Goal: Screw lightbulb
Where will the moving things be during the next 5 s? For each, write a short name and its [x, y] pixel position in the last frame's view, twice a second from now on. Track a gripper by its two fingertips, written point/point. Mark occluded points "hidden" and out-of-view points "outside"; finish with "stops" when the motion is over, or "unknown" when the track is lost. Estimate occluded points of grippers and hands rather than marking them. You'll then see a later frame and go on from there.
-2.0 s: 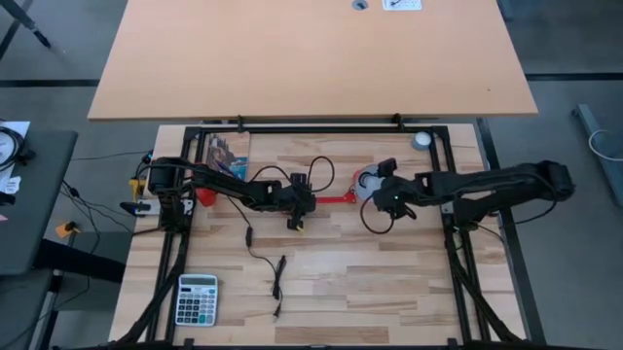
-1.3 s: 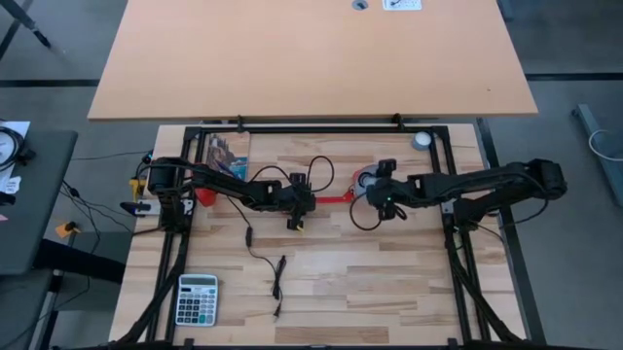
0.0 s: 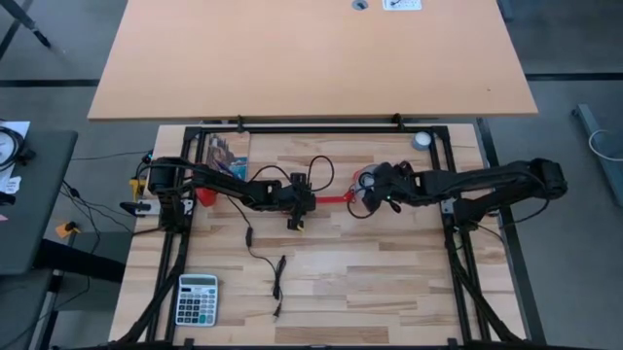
right gripper: [366, 193]/[378, 178] [368, 200]/[383, 184] [366, 201]/[385, 185] [367, 201]/[384, 187] [370, 204]/[384, 191] [368, 202]/[384, 189] [365, 201]/[385, 188] [362, 198]/[385, 189] [364, 197]/[384, 188] [364, 197]/[378, 180] [363, 195]/[378, 180]

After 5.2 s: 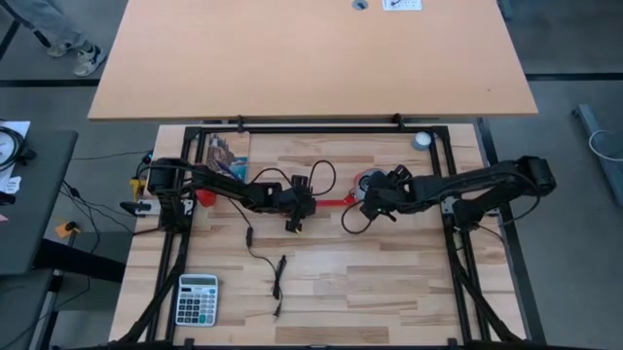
white light bulb: [369, 188] [368, 189] hidden hidden hidden [376, 194] [376, 197] [376, 198] [376, 198] [377, 196] [372, 203]
left gripper: [303, 206]/[303, 200] [304, 208]/[304, 202] [303, 208]/[304, 202] [303, 207]/[304, 201] [303, 208]/[304, 202] [303, 209]/[304, 203] [303, 209]/[304, 203] [303, 209]/[304, 203] [303, 209]/[304, 203] [302, 215]/[304, 199] [318, 215]/[321, 194]
right gripper: [363, 195]/[378, 180] [362, 196]/[377, 181] [364, 198]/[375, 180] [365, 200]/[373, 180] [366, 200]/[373, 180] [368, 204]/[379, 185] [369, 209]/[386, 191] [369, 207]/[388, 194] [368, 206]/[387, 194] [372, 206]/[388, 191] [368, 214]/[379, 194]

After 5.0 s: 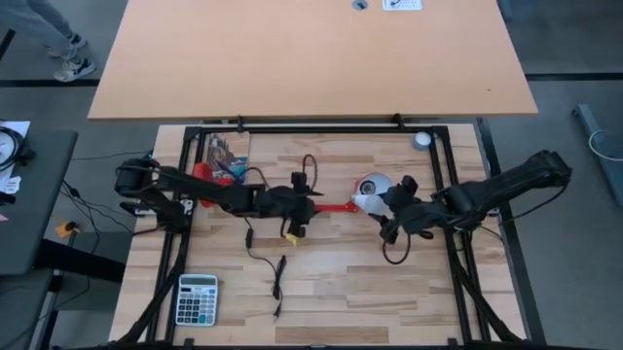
white light bulb: [372, 203] [362, 205] [354, 210] [347, 216] [340, 219] [340, 219] [341, 221] stops
left gripper: [318, 215]/[321, 194] [334, 226]/[334, 205] [336, 224]/[336, 204] [339, 223]/[338, 203] [336, 224]/[338, 204] [334, 222]/[337, 206] [334, 224]/[338, 209] [335, 225]/[339, 213] stops
right gripper: [368, 214]/[379, 194] [362, 217]/[373, 196] [355, 222]/[365, 201] [349, 227]/[357, 205] [344, 230]/[350, 208] [344, 230]/[350, 208] [344, 234]/[352, 210] [344, 238]/[353, 212] stops

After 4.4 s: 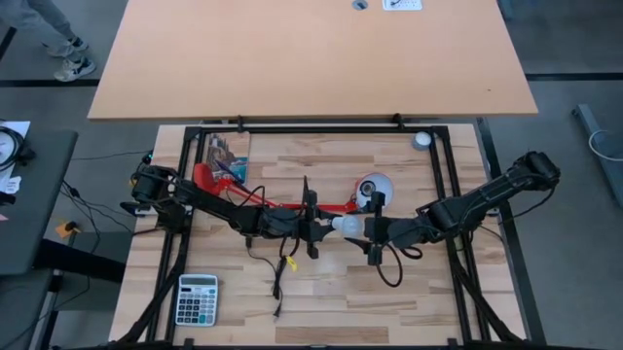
white light bulb: [344, 225] [344, 225] [344, 225] [345, 225] [378, 210] [379, 205] [381, 202] [381, 202] [377, 204] [376, 197] [376, 196]
left gripper: [336, 227]/[341, 216] [336, 227]/[341, 216] [336, 227]/[341, 216] [339, 228]/[340, 215] [324, 221]/[323, 205] [319, 223]/[319, 206] [317, 224]/[317, 205] [318, 224]/[318, 205] [320, 224]/[322, 206] stops
right gripper: [344, 238]/[354, 215] [344, 238]/[354, 215] [344, 238]/[354, 215] [346, 238]/[354, 214] [372, 225]/[385, 204] [374, 218]/[387, 198] [375, 214]/[389, 194] [375, 214]/[389, 194] [370, 215]/[385, 197] [368, 205]/[385, 190] [368, 202]/[385, 189]

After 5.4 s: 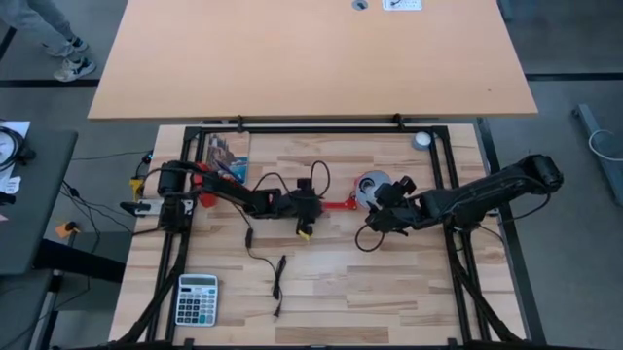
left gripper: [321, 212]/[322, 198] [317, 210]/[317, 201] [314, 209]/[314, 202] [314, 207]/[314, 200] [313, 206]/[313, 199] [312, 205]/[313, 199] [311, 203]/[313, 197] [311, 202]/[313, 195] [311, 202]/[313, 195] [313, 203]/[315, 196] [322, 210]/[324, 199]
right gripper: [367, 202]/[385, 189] [367, 200]/[384, 187] [367, 198]/[382, 184] [367, 196]/[379, 179] [370, 197]/[377, 177] [372, 197]/[375, 176] [371, 197]/[379, 179] [368, 199]/[386, 189] [365, 203]/[386, 194] [364, 203]/[384, 194] [363, 211]/[381, 198]

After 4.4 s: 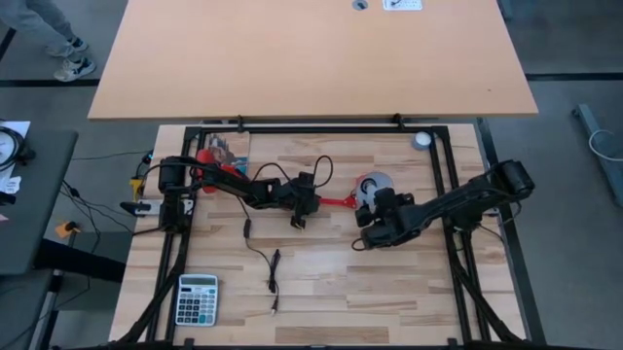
white light bulb: [375, 196] [372, 202] [369, 209] [364, 215] [352, 217] [346, 218] [345, 219] stops
left gripper: [311, 202]/[313, 195] [320, 208]/[322, 198] [329, 214]/[331, 201] [337, 223]/[339, 208] [338, 219]/[339, 205] [336, 220]/[339, 206] [336, 221]/[340, 208] stops
right gripper: [364, 201]/[385, 193] [363, 209]/[382, 198] [362, 217]/[379, 202] [356, 226]/[373, 207] [348, 229]/[366, 210] [344, 229]/[363, 211] [342, 230]/[361, 213] [343, 232]/[362, 210] [344, 234]/[364, 207] [348, 235]/[363, 209] [344, 236]/[363, 217]

